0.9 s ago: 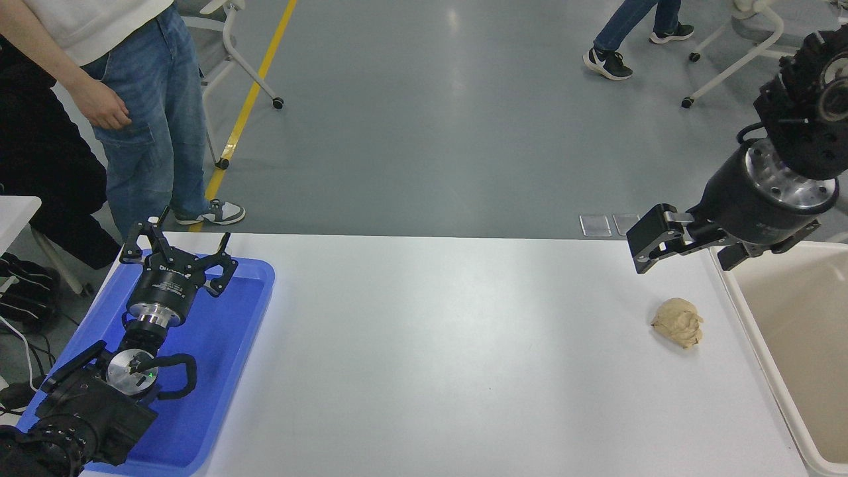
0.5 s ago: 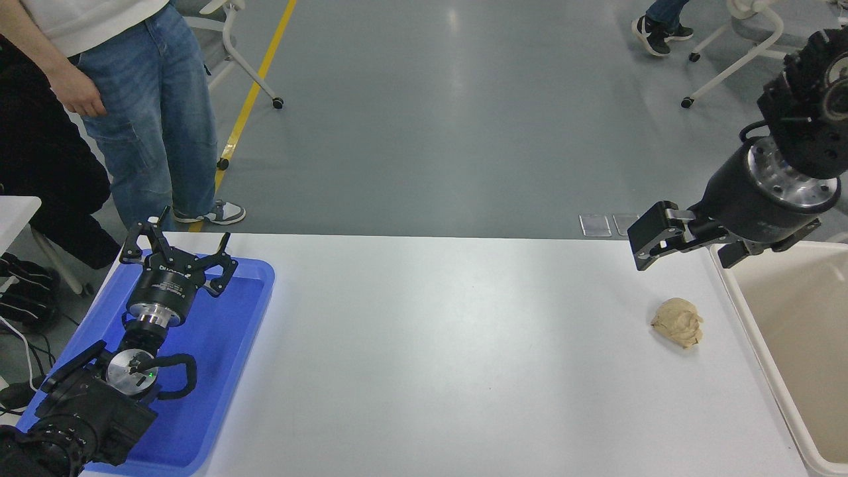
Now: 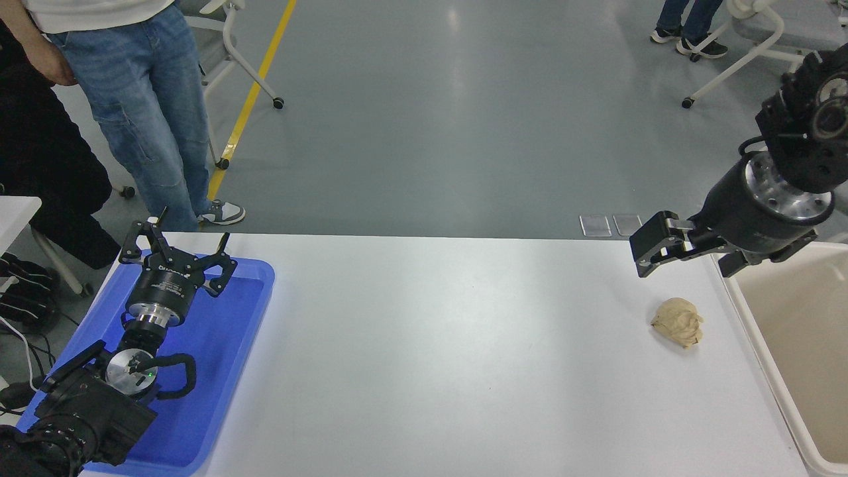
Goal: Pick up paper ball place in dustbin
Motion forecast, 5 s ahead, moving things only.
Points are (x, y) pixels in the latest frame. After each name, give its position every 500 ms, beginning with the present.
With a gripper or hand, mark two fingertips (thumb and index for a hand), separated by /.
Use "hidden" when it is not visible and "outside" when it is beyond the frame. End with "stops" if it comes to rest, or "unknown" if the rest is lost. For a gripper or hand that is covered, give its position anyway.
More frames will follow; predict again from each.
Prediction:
crumpled brown paper ball: (677, 323) (677, 323) (677, 323) (677, 323) (677, 323) (674, 321) (673, 318) (677, 312) (668, 300) (669, 240) (708, 211)
bystander's hand: (73, 74)/(72, 85) (150, 70)/(149, 82) (258, 48)/(255, 60) (251, 24)/(249, 35) (262, 20)/(262, 32) (250, 19)/(250, 31) (244, 18)/(244, 30) stops
robot's right gripper: (642, 265)/(719, 266) (641, 273)/(712, 278) (655, 282)/(715, 292) (657, 306)/(713, 319) (652, 313)/(700, 323) (669, 316)/(669, 316) (670, 315)/(670, 315) (680, 312)/(680, 312) (668, 296)/(668, 296) (669, 241)/(669, 241) (715, 206)/(715, 206)

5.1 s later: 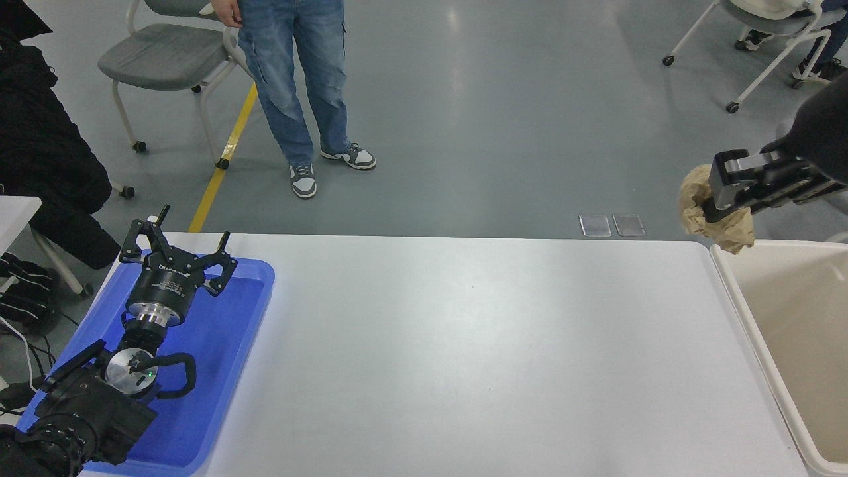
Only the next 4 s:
crumpled brown paper ball: (716, 208) (751, 230) (791, 251) (841, 267) (831, 331) (784, 384) hidden hidden hidden
bystander's hand: (238, 16)/(238, 28) (204, 7)/(204, 17) (158, 13)/(159, 24) outside outside (45, 85)/(52, 101) (38, 87)/(46, 103) stops
robot's right gripper: (719, 206)/(720, 206) (745, 223)/(755, 222) (797, 249)/(798, 249) outside (824, 336)/(841, 340) (789, 344)/outside (782, 317)/(844, 347) (710, 289)/(752, 329) (631, 212)/(626, 262)

